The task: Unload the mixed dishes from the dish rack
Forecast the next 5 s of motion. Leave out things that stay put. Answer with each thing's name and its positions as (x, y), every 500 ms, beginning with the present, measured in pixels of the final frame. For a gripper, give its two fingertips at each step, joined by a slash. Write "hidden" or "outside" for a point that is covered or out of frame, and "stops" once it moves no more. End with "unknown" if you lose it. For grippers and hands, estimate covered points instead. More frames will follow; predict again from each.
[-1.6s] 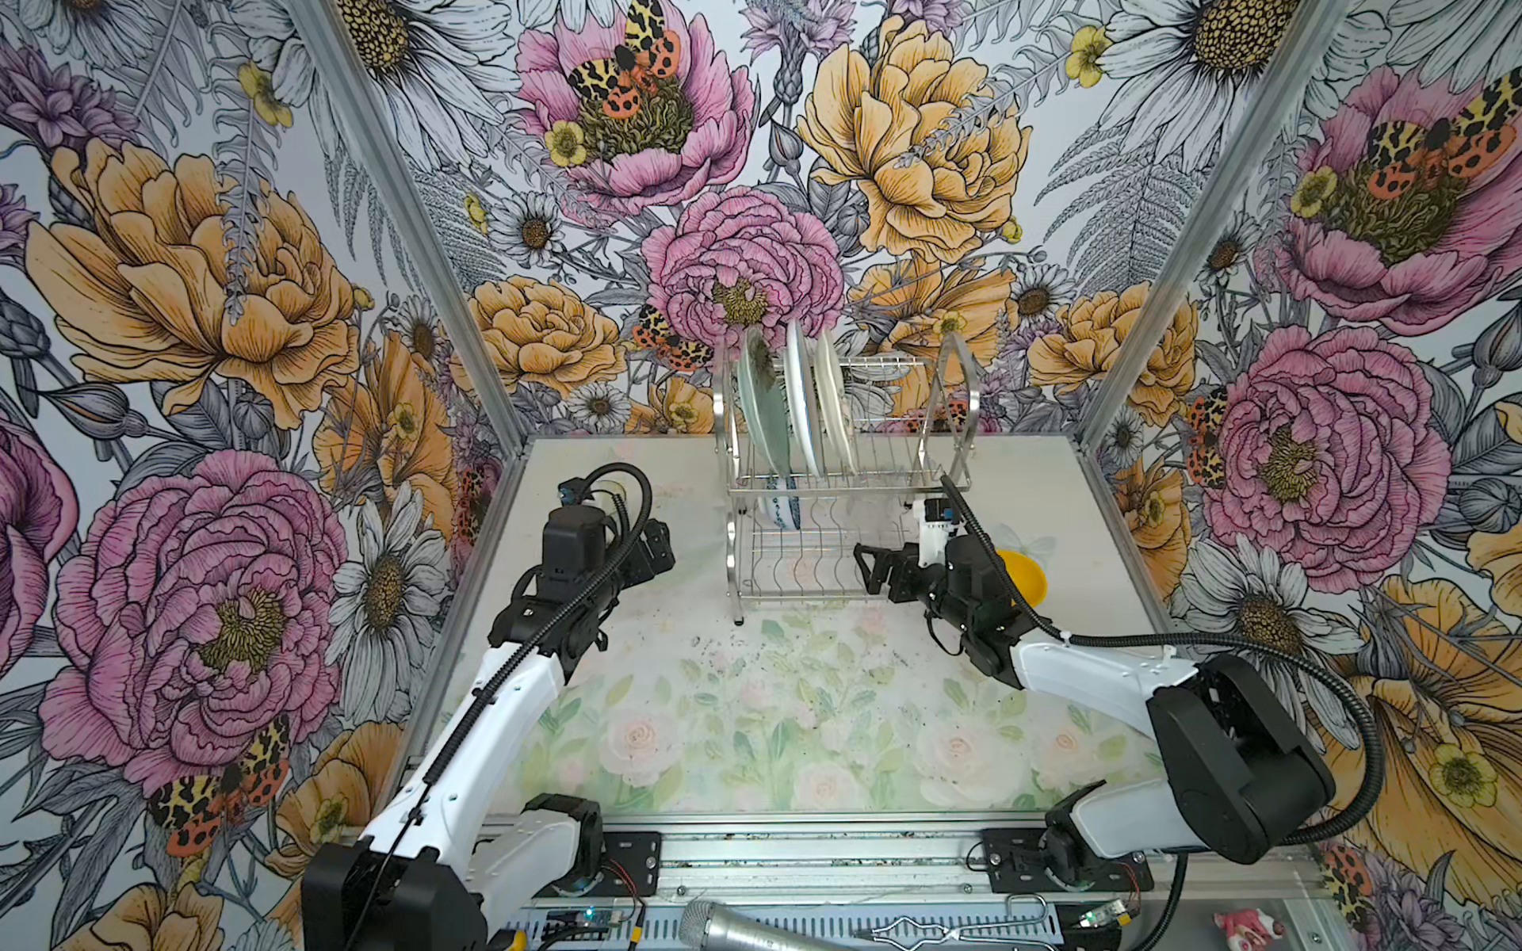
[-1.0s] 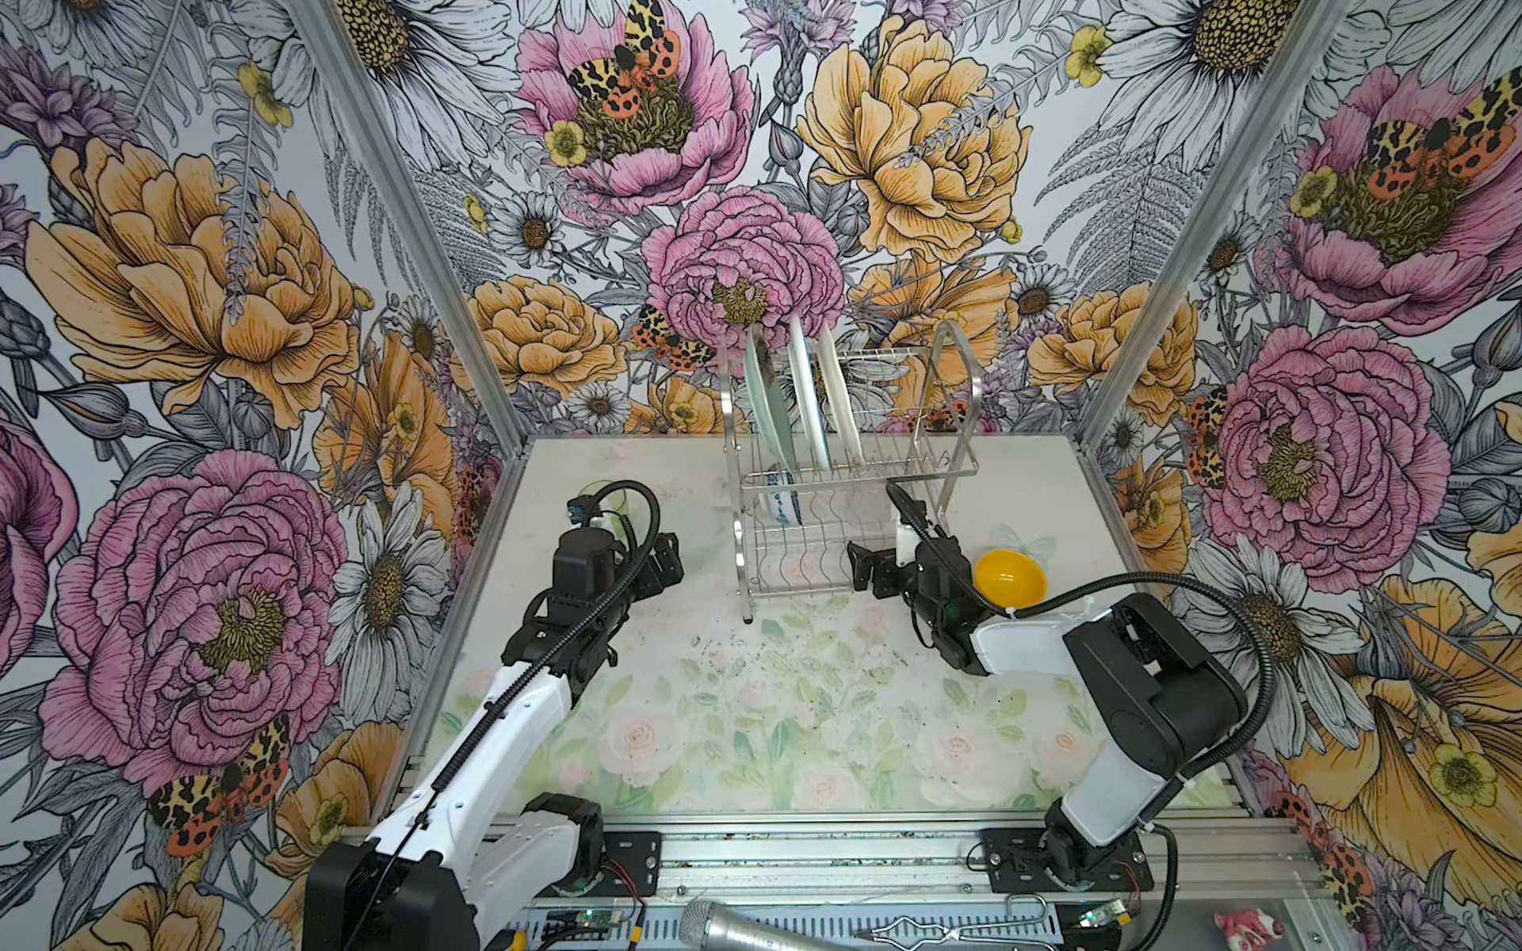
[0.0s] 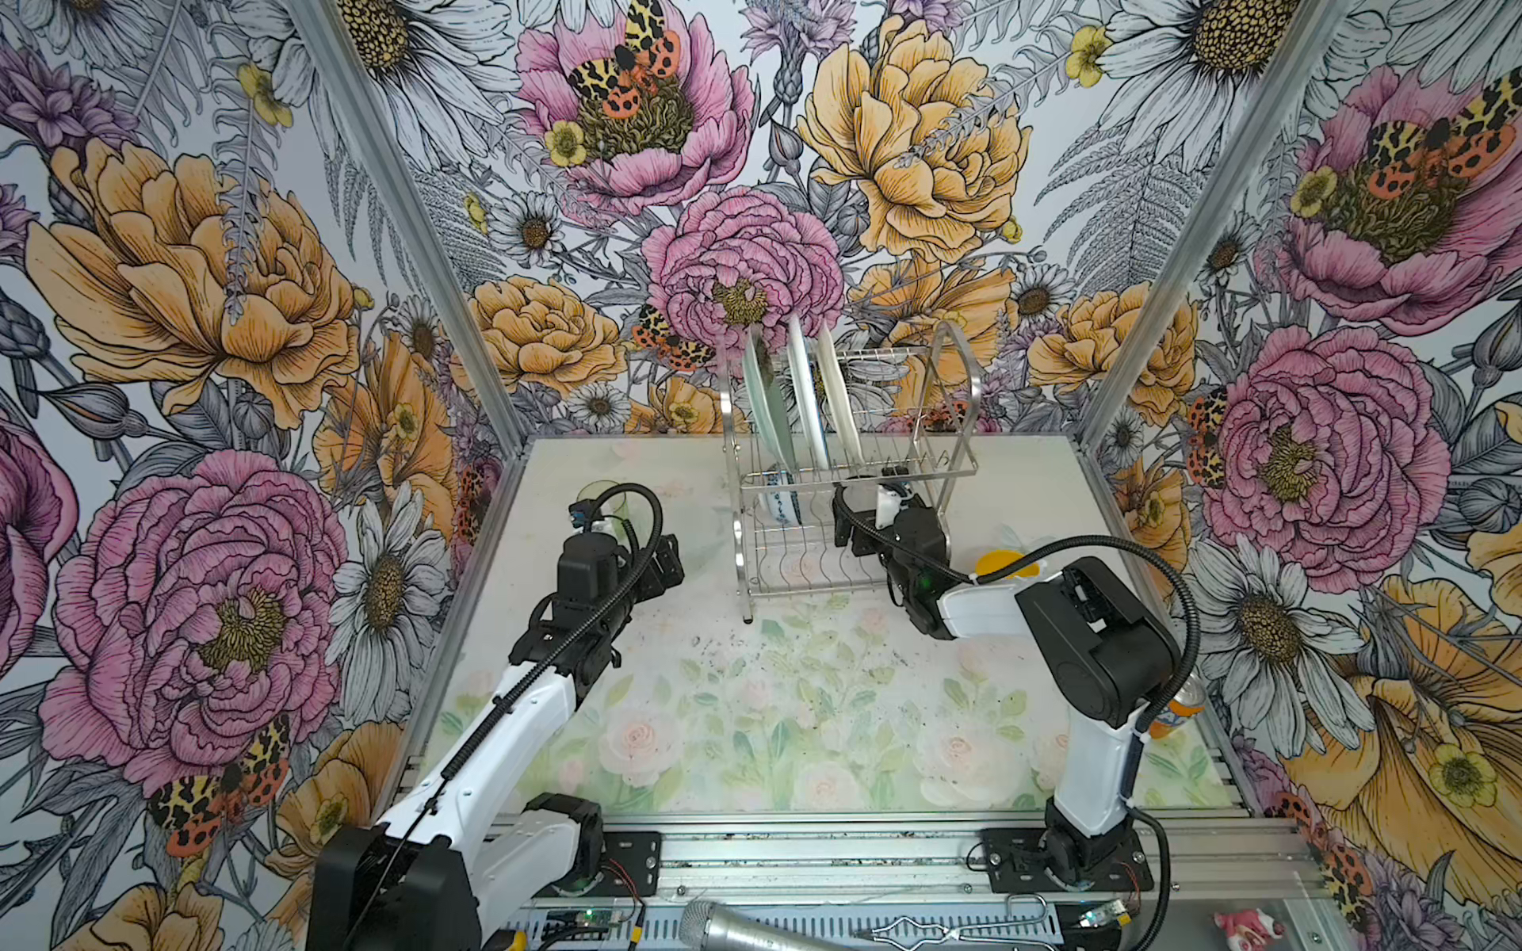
clear glass cup: (830, 502) (830, 502) (830, 502) (830, 502) (831, 502) (833, 505) (836, 515) (841, 530) (848, 542) (851, 550) (855, 554)
robot's left gripper: (619, 559)/(675, 540) (617, 558)/(672, 538) (618, 559)/(672, 539) (619, 562)/(673, 541) (620, 561)/(673, 541) (620, 559)/(673, 538) (629, 558)/(682, 539) (630, 563)/(681, 543) (657, 570)/(708, 556) (701, 586)/(752, 582) (745, 590)/(793, 592)
robot's right gripper: (837, 500)/(889, 494) (839, 490)/(892, 485) (842, 481)/(890, 478) (839, 477)/(886, 475) (842, 478)/(880, 476) (844, 488)/(882, 486) (842, 510)/(880, 505) (844, 519)/(884, 514) (859, 532)/(899, 528) (862, 538)/(896, 538) (867, 542)/(895, 545)

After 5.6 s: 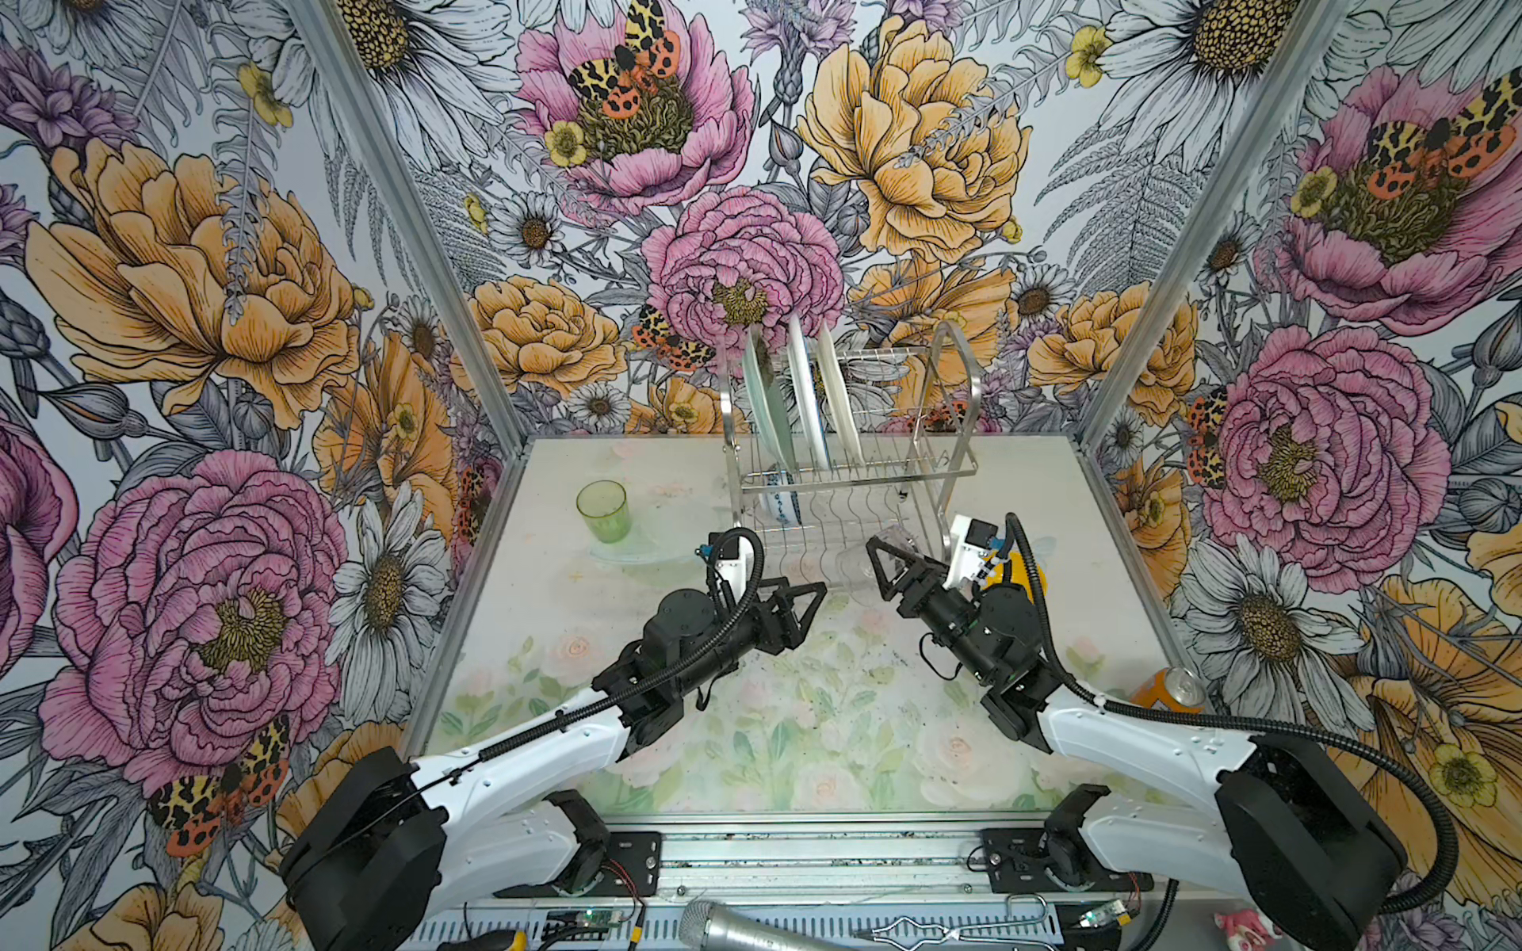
clear glass cup: (859, 554) (856, 554) (852, 552) (847, 552) (844, 552) (828, 573) (739, 587) (672, 585) (641, 560) (661, 522) (673, 502)
robot's left gripper: (789, 582)/(825, 588) (816, 577)/(841, 584) (838, 569)/(855, 574) (845, 566)/(858, 570) (851, 567)/(855, 569) (835, 586)/(837, 587) (761, 600)/(763, 600) (663, 584)/(666, 583) (638, 557)/(641, 556) (663, 515)/(666, 514) (684, 496)/(687, 495)
robot's right gripper: (870, 543)/(892, 548) (868, 543)/(886, 549) (863, 540)/(880, 546) (857, 534)/(871, 542) (855, 527)/(864, 535) (850, 532)/(864, 541) (848, 536)/(867, 540) (849, 548)/(875, 543) (861, 564)/(893, 558) (887, 565)/(915, 567) (892, 570)/(919, 571)

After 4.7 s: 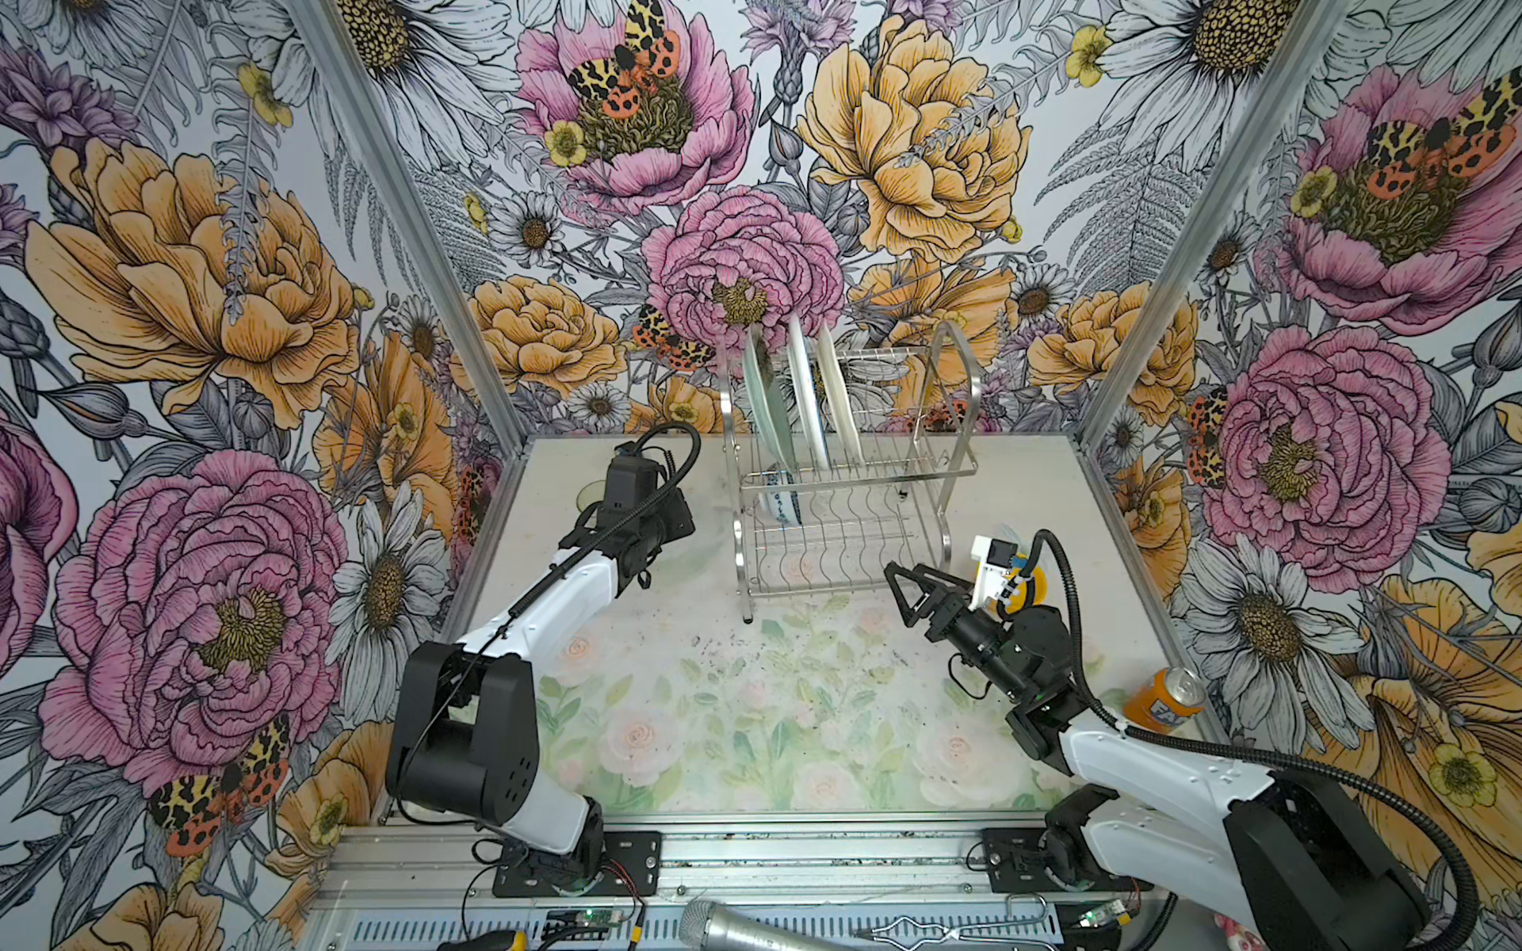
robot's left gripper: (674, 508)/(677, 507) (689, 492)/(692, 492) (687, 502)/(690, 502) (689, 510)/(691, 509) (676, 496)/(700, 494) (661, 490)/(715, 484) (656, 486)/(715, 482) (637, 509)/(698, 501) (616, 538)/(680, 523) (619, 572)/(679, 556) (622, 584)/(681, 570)
robot's right gripper: (888, 568)/(915, 569) (891, 573)/(919, 574) (889, 577)/(916, 579) (887, 582)/(915, 584) (881, 579)/(909, 581) (881, 584)/(911, 586) (895, 583)/(931, 586) (877, 597)/(920, 586) (862, 603)/(907, 589) (848, 595)/(893, 580) (835, 588)/(879, 577)

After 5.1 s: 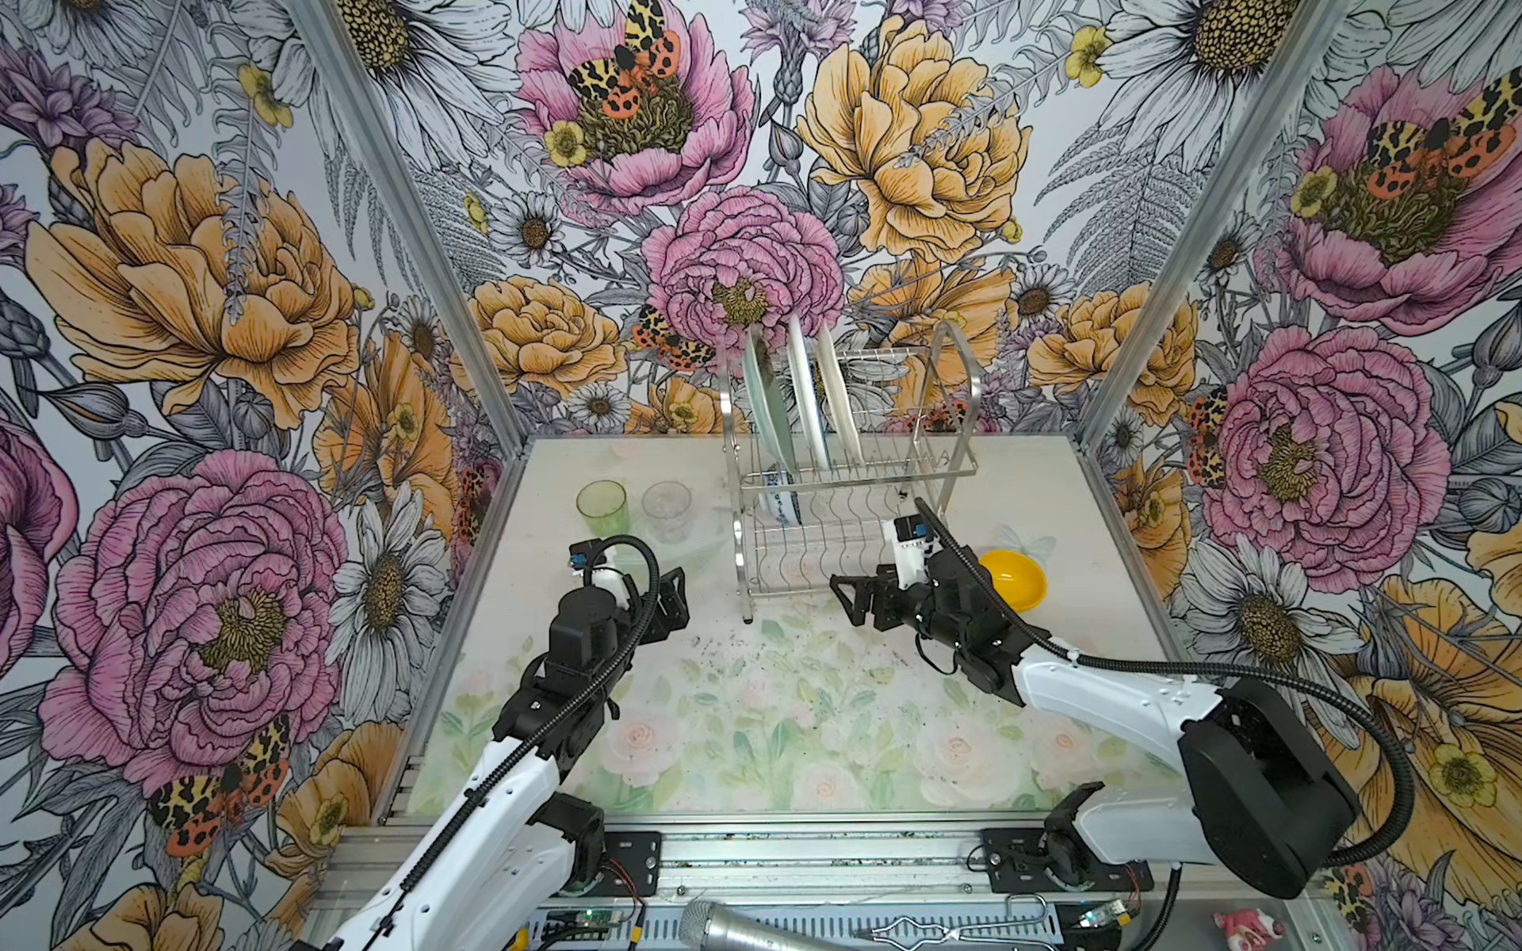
robot's right gripper: (831, 582)/(876, 571) (809, 562)/(849, 554) (790, 548)/(821, 541) (798, 527)/(820, 522) (790, 515)/(808, 508) (785, 510)/(797, 505) (780, 506)/(790, 502) (780, 506)/(785, 503) (777, 502)/(781, 500) stops

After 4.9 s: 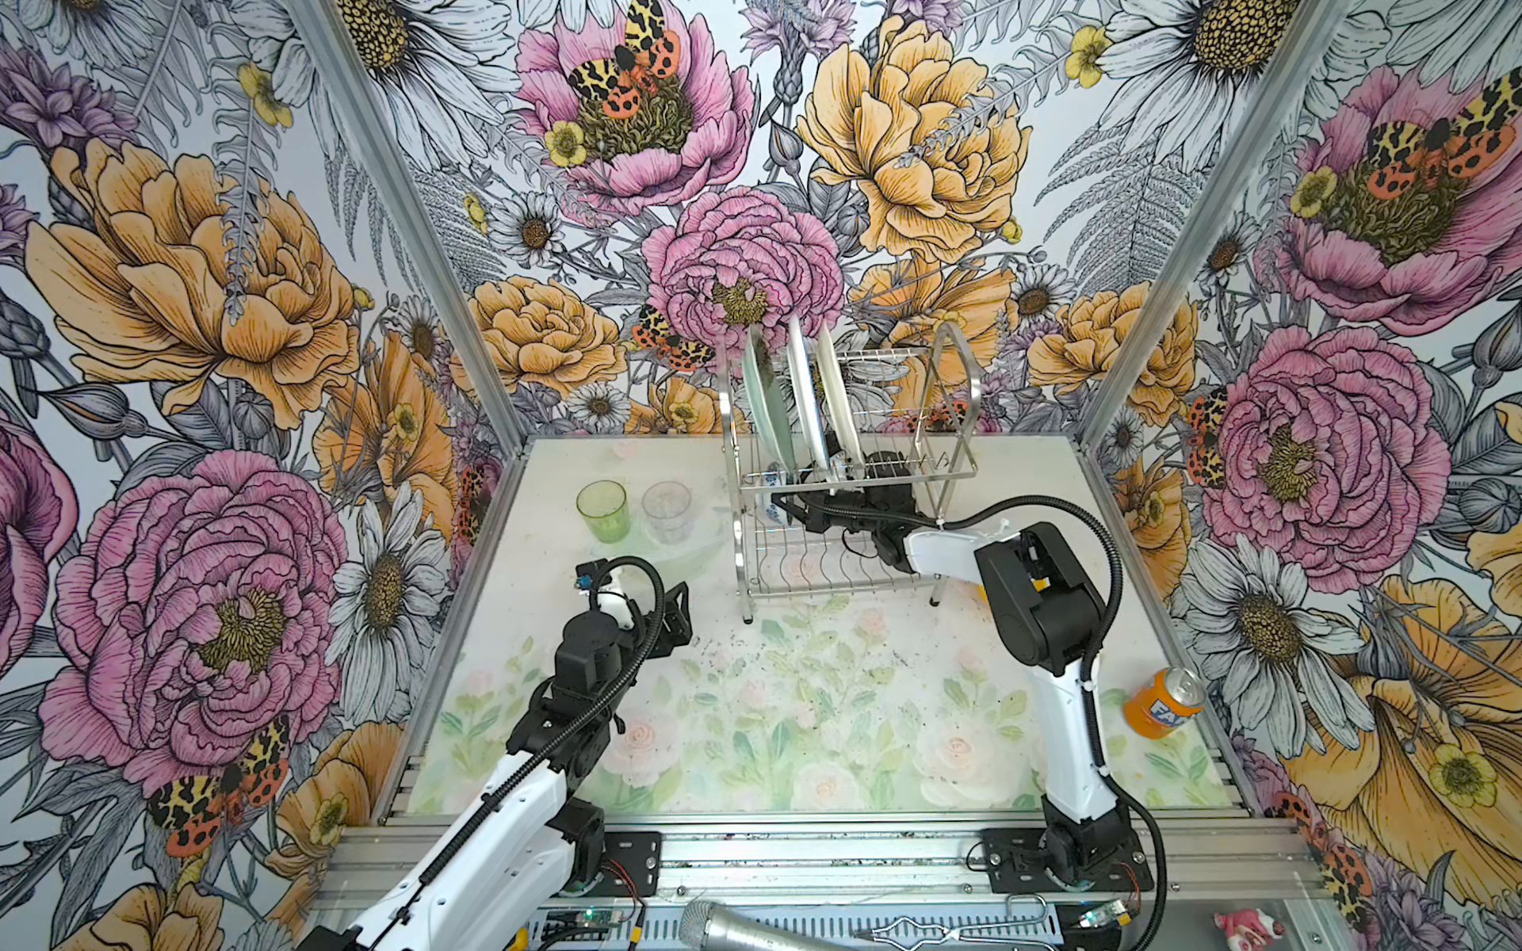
blue and white patterned bowl: (780, 497) (773, 497) (777, 511) (791, 531) (797, 544) (801, 552) (808, 560) (814, 573) (817, 584) (814, 587) (803, 582)
robot's left gripper: (629, 597)/(685, 587) (629, 598)/(686, 587) (629, 598)/(686, 587) (629, 598)/(686, 587) (626, 597)/(683, 586) (623, 597)/(679, 585) (645, 593)/(703, 585) (661, 593)/(721, 590) (672, 596)/(734, 595) (684, 601)/(745, 604) (682, 604)/(743, 608)
robot's right gripper: (772, 496)/(773, 495) (766, 500)/(767, 499) (771, 516)/(772, 514) (786, 546)/(787, 544) (789, 565)/(790, 563) (796, 572)/(798, 570) (801, 588)/(803, 585) (807, 605)/(809, 603) stops

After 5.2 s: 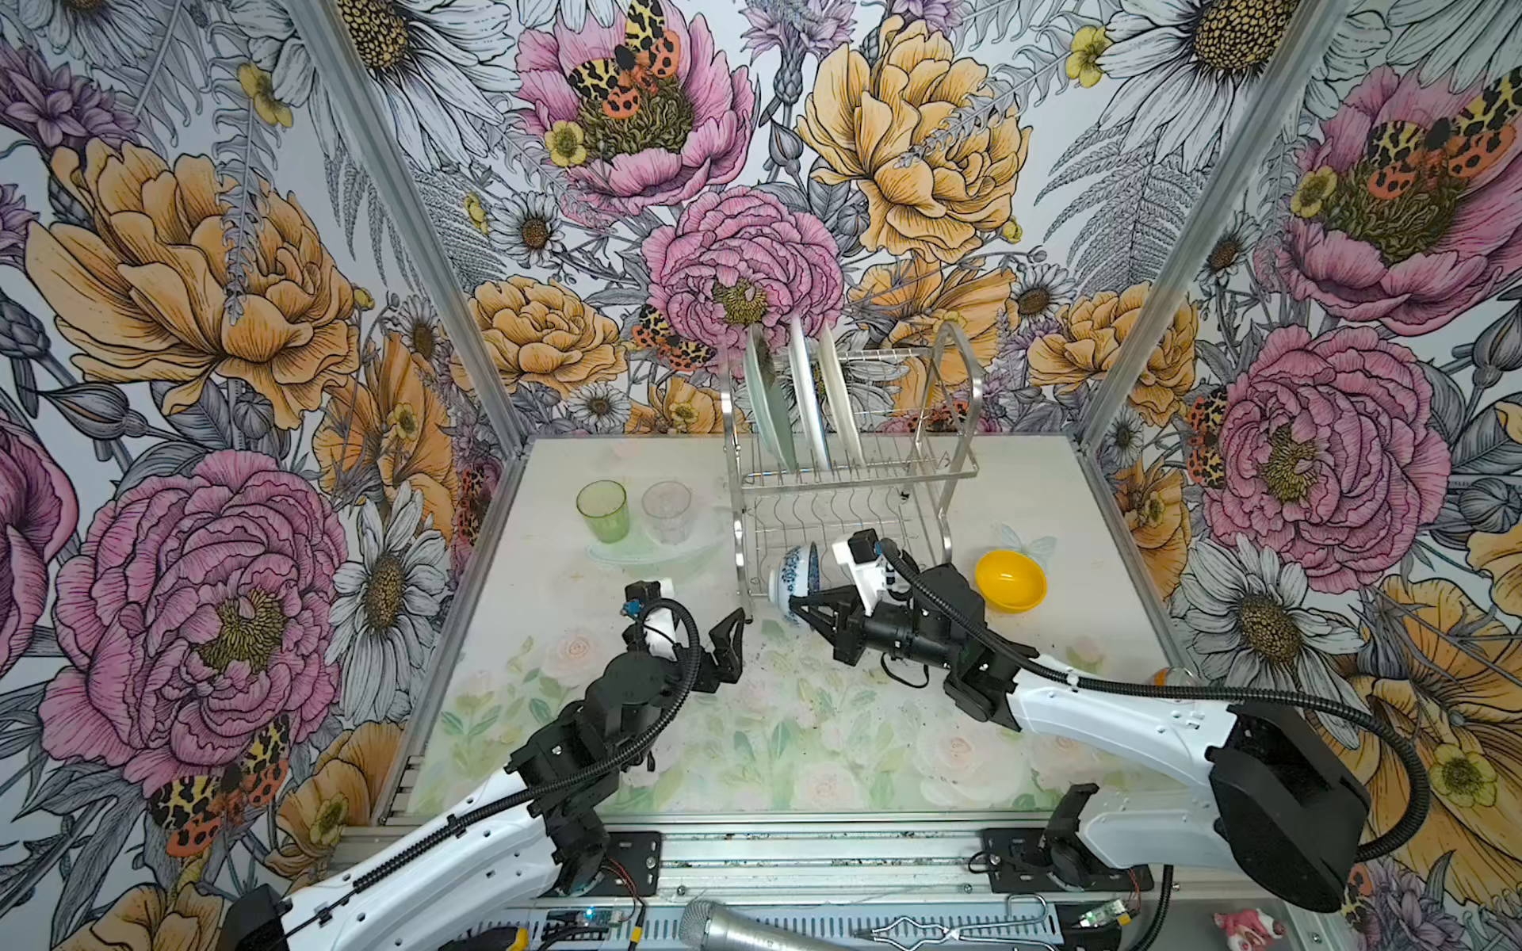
blue and white patterned bowl: (794, 578) (793, 588) (844, 591) (948, 590) (995, 581) hidden hidden hidden hidden (1008, 573) (1008, 573)
robot's left gripper: (681, 609)/(742, 613) (662, 616)/(722, 619) (645, 625)/(704, 627) (651, 620)/(711, 621) (653, 611)/(714, 614) (683, 605)/(741, 614) (678, 599)/(735, 607) (667, 598)/(725, 604) (662, 599)/(719, 603) (656, 588)/(714, 586) (668, 549)/(727, 543)
robot's right gripper: (791, 604)/(793, 602) (762, 610)/(764, 608) (826, 634)/(828, 631) (930, 601)/(933, 601) (976, 586)/(979, 586) (988, 582)/(992, 582) (987, 569)/(990, 569) (990, 570)/(994, 570) (970, 573)/(1003, 574) (979, 556)/(1019, 562) (995, 556)/(1040, 561)

